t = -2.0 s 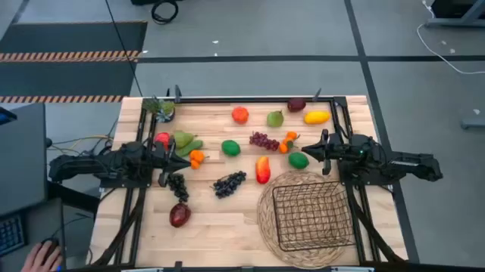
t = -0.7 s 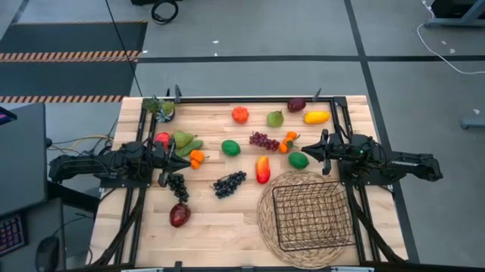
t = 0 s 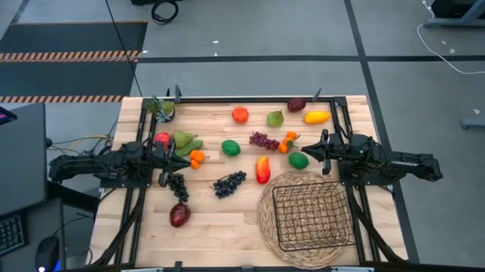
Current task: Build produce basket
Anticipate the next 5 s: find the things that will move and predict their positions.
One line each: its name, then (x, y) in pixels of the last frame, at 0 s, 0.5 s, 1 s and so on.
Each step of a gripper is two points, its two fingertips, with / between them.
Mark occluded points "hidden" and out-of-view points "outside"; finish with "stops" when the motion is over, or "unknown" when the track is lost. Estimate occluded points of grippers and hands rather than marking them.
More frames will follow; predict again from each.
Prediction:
robot's left gripper: (191, 164)/(191, 165) (191, 164)/(191, 165) (191, 164)/(191, 165) (190, 158)/(190, 160) (193, 145)/(194, 155) (209, 151)/(211, 163) (222, 169)/(223, 181) (223, 180)/(227, 191) (226, 177)/(231, 187) (226, 181)/(230, 191) (229, 183)/(230, 186)
robot's right gripper: (301, 149)/(301, 148) (301, 149)/(301, 148) (302, 147)/(302, 146) (302, 147)/(302, 146) (303, 142)/(303, 141) (306, 133)/(306, 132) (304, 136)/(306, 131) stops

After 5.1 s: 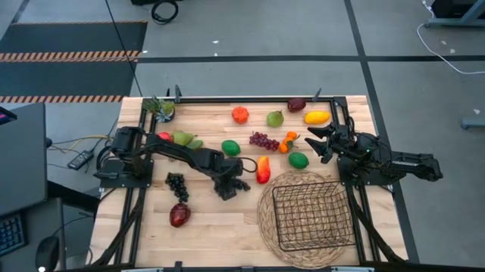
black grape bunch: (233, 185) (245, 179) (265, 176) (281, 184) (288, 202) (290, 204) (297, 208) stops
robot's left gripper: (229, 184)/(230, 186) (245, 178)/(245, 179) (264, 171)/(265, 173) (281, 185)/(281, 187) (287, 197)/(286, 198) (288, 185)/(286, 199) (280, 165)/(279, 181) (260, 146)/(261, 159) (245, 137)/(247, 150) (235, 141)/(236, 154) (230, 136)/(231, 148)
robot's right gripper: (305, 138)/(307, 128) (306, 136)/(308, 127) (308, 135)/(309, 126) (309, 135)/(309, 125) (308, 137)/(308, 128) (308, 138)/(307, 129) (307, 143)/(305, 133) (303, 146)/(303, 136) (300, 144)/(301, 134) (291, 142)/(295, 132) (268, 143)/(274, 131)

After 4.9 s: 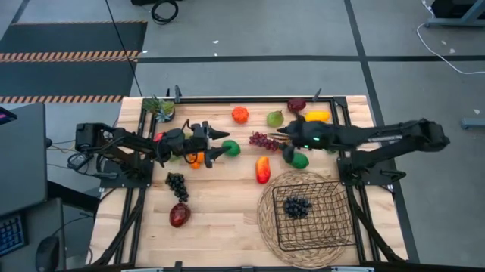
red grape bunch: (264, 141) (263, 142) (263, 142) (263, 142) (261, 143) (261, 151) (261, 159) (275, 185) (284, 205) (285, 210) (285, 212)
robot's left gripper: (230, 135)/(232, 147) (231, 146)/(229, 158) (231, 157)/(227, 168) (231, 159)/(228, 169) (231, 164)/(228, 173) (231, 168)/(227, 177) stops
robot's right gripper: (271, 142)/(277, 131) (263, 143)/(268, 133) (265, 147)/(269, 138) (265, 146)/(268, 141) (265, 139)/(265, 139) (266, 134)/(266, 134) (267, 150)/(268, 150) (279, 183)/(280, 183) (295, 200)/(296, 199) (288, 203)/(293, 196) (274, 171)/(282, 159)

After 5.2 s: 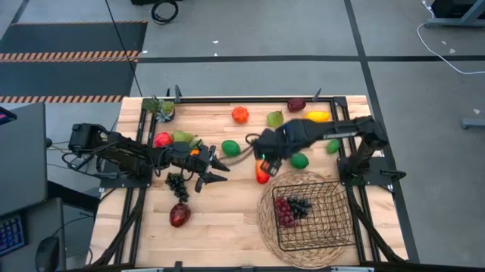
green pear: (275, 119) (275, 119) (275, 119) (275, 119) (275, 119) (275, 119) (275, 119) (275, 119) (276, 118) (274, 133) (286, 173)
robot's right gripper: (273, 159)/(280, 148) (281, 138)/(289, 130) (274, 115)/(282, 109) (277, 110)/(284, 106) (279, 115)/(286, 111) (277, 113)/(282, 110) (280, 113)/(282, 111) (280, 111)/(280, 111) (279, 113)/(279, 113) (282, 127)/(282, 127) (293, 168)/(293, 168)

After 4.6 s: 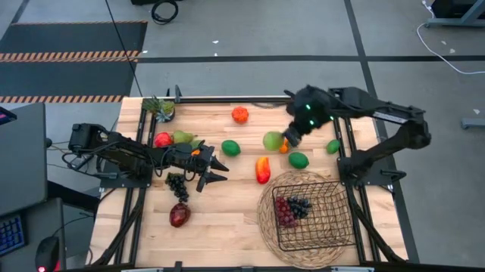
green pear: (274, 141) (290, 185) (299, 196) (310, 209) (321, 223) (326, 228) stops
robot's right gripper: (284, 136)/(284, 136) (301, 179)/(301, 178) (307, 192)/(307, 191) (301, 194)/(305, 188) (287, 156)/(291, 149) (280, 144)/(284, 139) (287, 141)/(293, 137) (282, 145)/(293, 138) (279, 146)/(291, 141) (279, 142)/(288, 138) (279, 148)/(284, 144)

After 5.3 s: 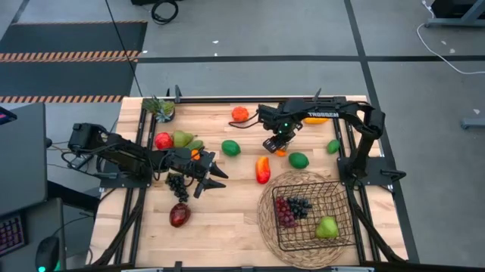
small orange cluster: (284, 146) (289, 172) (294, 197) (306, 218) hidden (302, 219) stops
robot's right gripper: (278, 148)/(282, 144) (277, 151)/(283, 146) (290, 194)/(296, 188) (307, 214)/(314, 208) (303, 215)/(312, 208) (296, 202)/(308, 191) (290, 165)/(301, 154) (302, 160)/(311, 149) (299, 167)/(307, 157) (294, 167)/(301, 157) (293, 164)/(298, 157)

